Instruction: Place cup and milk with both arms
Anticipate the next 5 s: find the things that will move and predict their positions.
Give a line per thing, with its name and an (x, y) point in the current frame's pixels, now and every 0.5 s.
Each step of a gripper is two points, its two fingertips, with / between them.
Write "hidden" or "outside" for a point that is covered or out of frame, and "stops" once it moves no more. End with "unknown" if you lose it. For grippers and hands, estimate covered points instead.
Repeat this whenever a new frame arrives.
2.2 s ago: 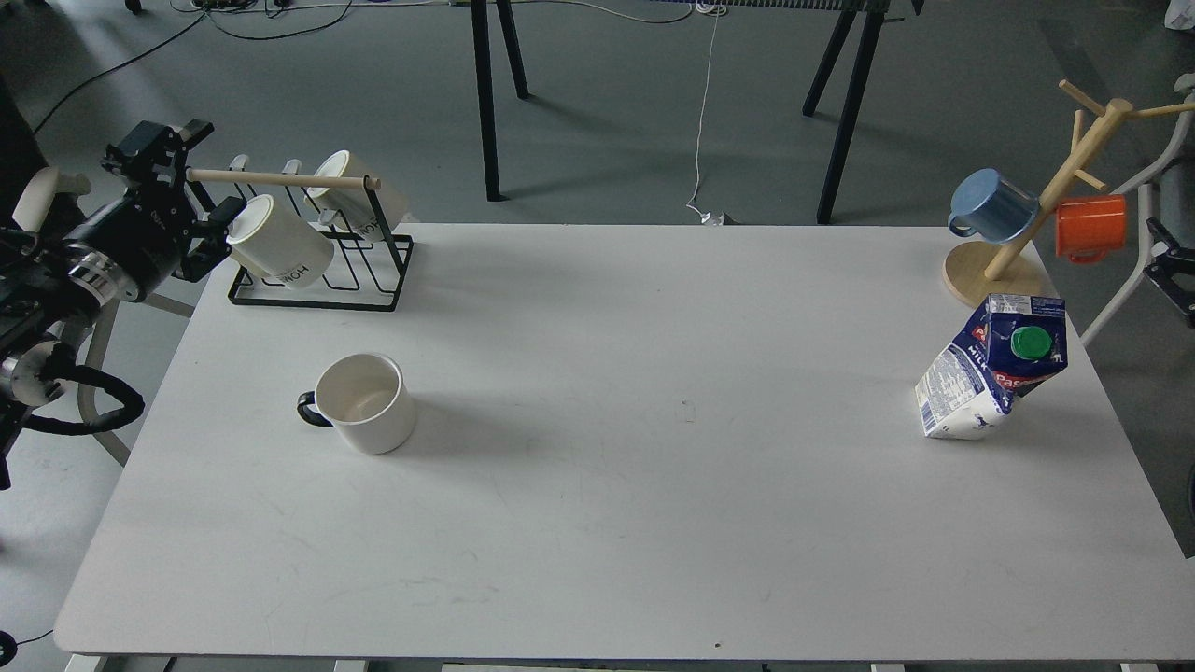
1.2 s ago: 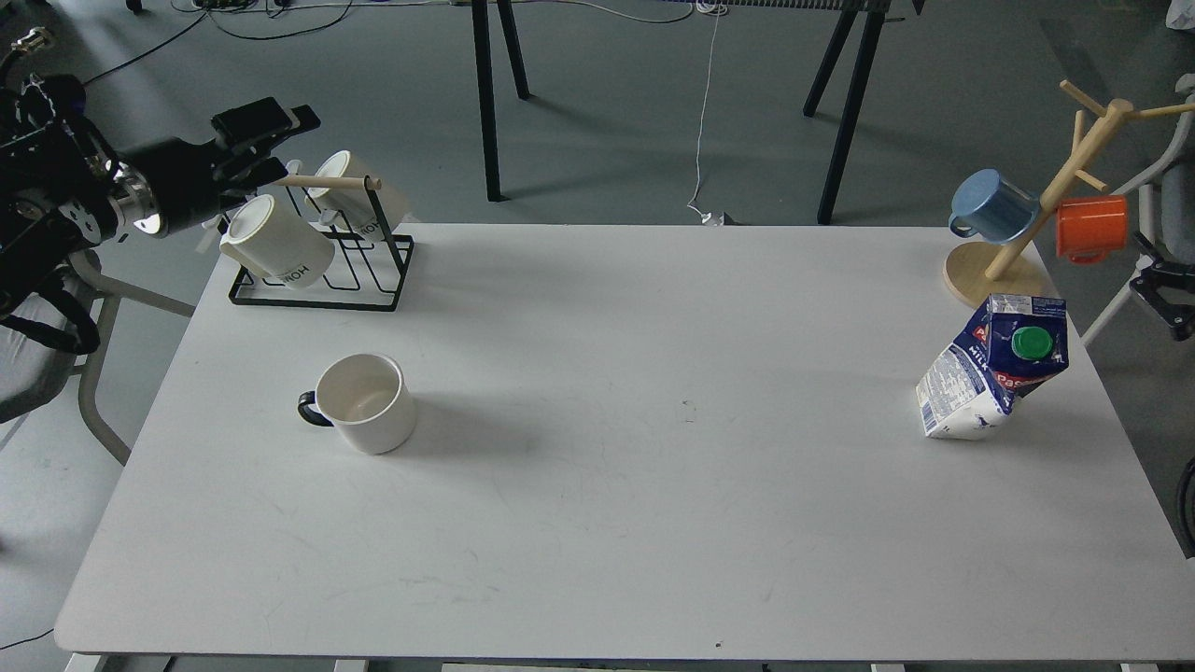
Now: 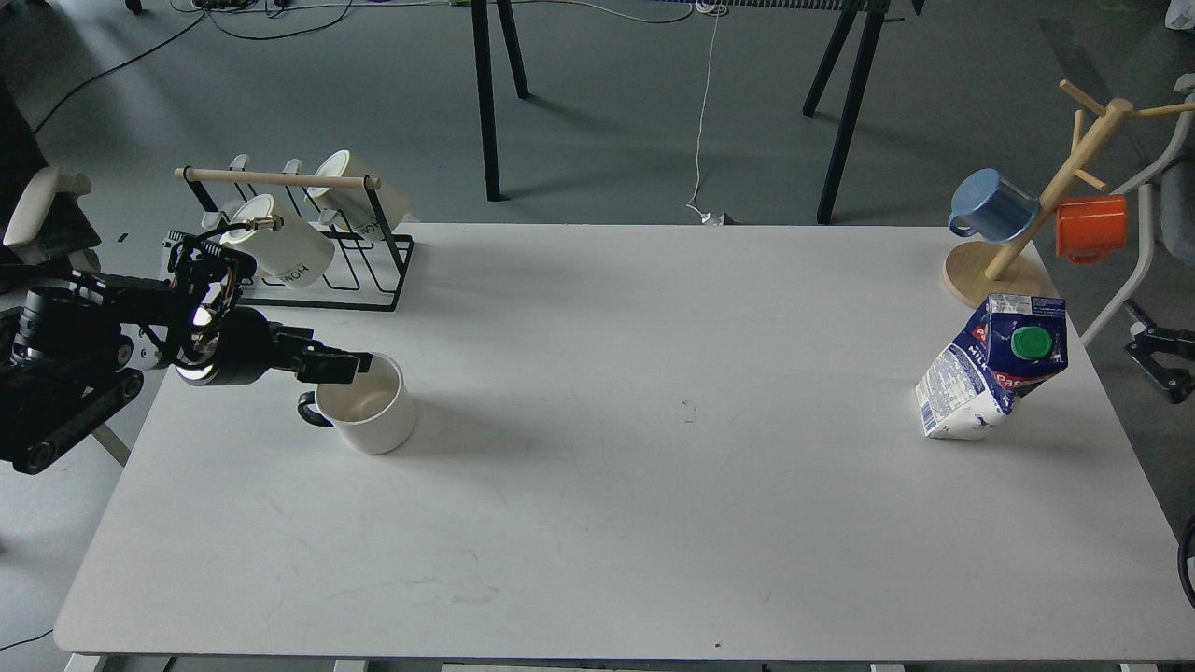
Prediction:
white mug with black handle: (364, 403) (364, 403) (366, 403) (382, 401) (499, 367) (613, 381) (621, 428) (619, 439) stops
robot's left gripper: (363, 360)/(308, 338) (362, 384)/(308, 364) (351, 390)/(343, 387) (365, 374)/(365, 374) (467, 292)/(467, 292) (620, 361)/(619, 361) (614, 397)/(606, 391) (614, 411)/(586, 390) (602, 242)/(574, 273) (345, 65)/(374, 134) (342, 111)/(371, 178)
robot's right gripper: outside/(1131, 305) outside/(1131, 311) outside/(1132, 318) outside/(1134, 324) outside/(1134, 325) outside/(1136, 334) outside/(1129, 338) outside/(1128, 340) outside/(1151, 417) (1096, 475)/(1017, 497) (1024, 447)/(950, 469)

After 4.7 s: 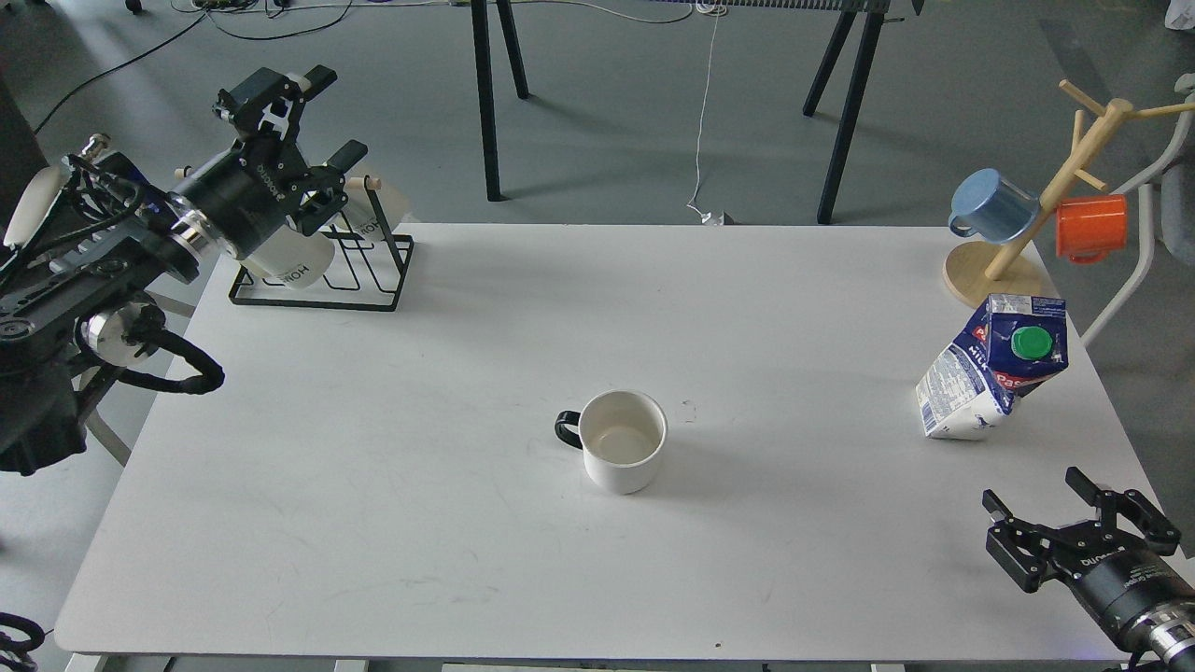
blue and white milk carton with green cap: (990, 368) (990, 368) (989, 368) (989, 368) (988, 368) (934, 363) (851, 357) (768, 352) (731, 377) (717, 392) (711, 398)
robot's left gripper: (335, 87)/(364, 156) (343, 126)/(371, 192) (342, 152)/(368, 217) (339, 159)/(365, 224) (328, 167)/(353, 231) (315, 174)/(340, 237) (324, 180)/(348, 243) (318, 185)/(341, 248) stops
robot's right gripper: (1061, 476)/(985, 496) (1026, 438)/(951, 459) (1039, 400)/(962, 419) (1064, 364)/(983, 380) (1022, 357)/(975, 366) (1013, 361)/(982, 367) (940, 333)/(910, 340) (795, 337)/(767, 350) (763, 368)/(736, 383) (738, 382)/(710, 399) (746, 392)/(708, 415)

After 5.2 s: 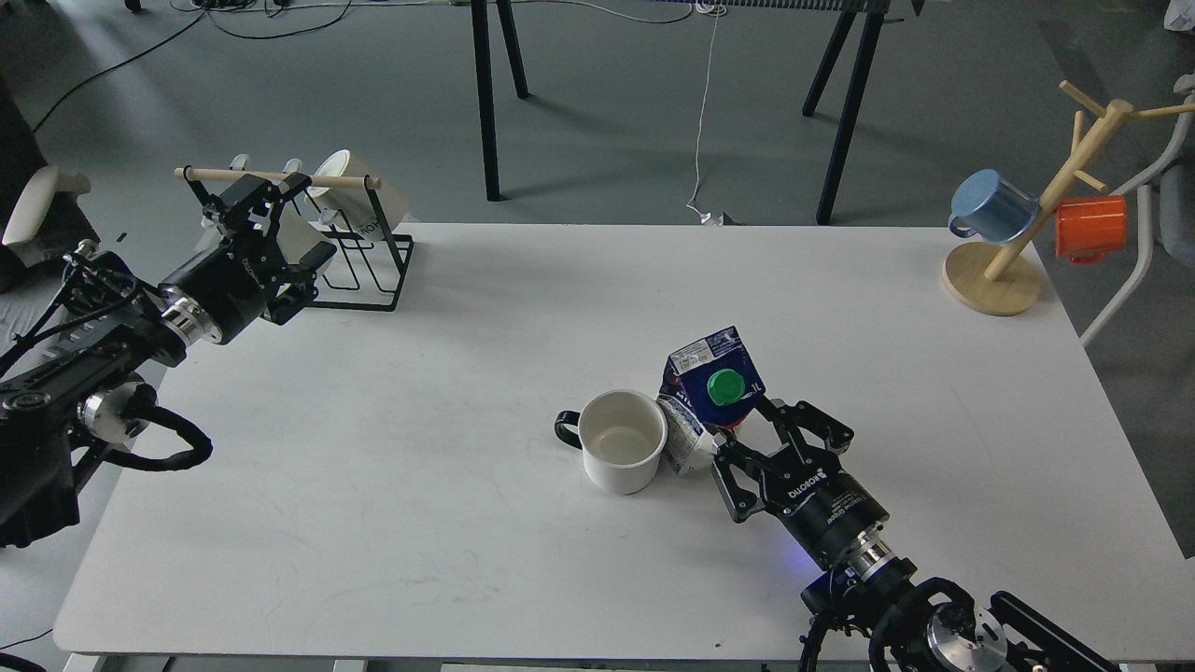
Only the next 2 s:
robot's right gripper: (749, 392)/(704, 420) (764, 394)/(698, 435) (813, 436)/(745, 481) (1045, 395)/(962, 439) (1154, 245)/(1056, 289)

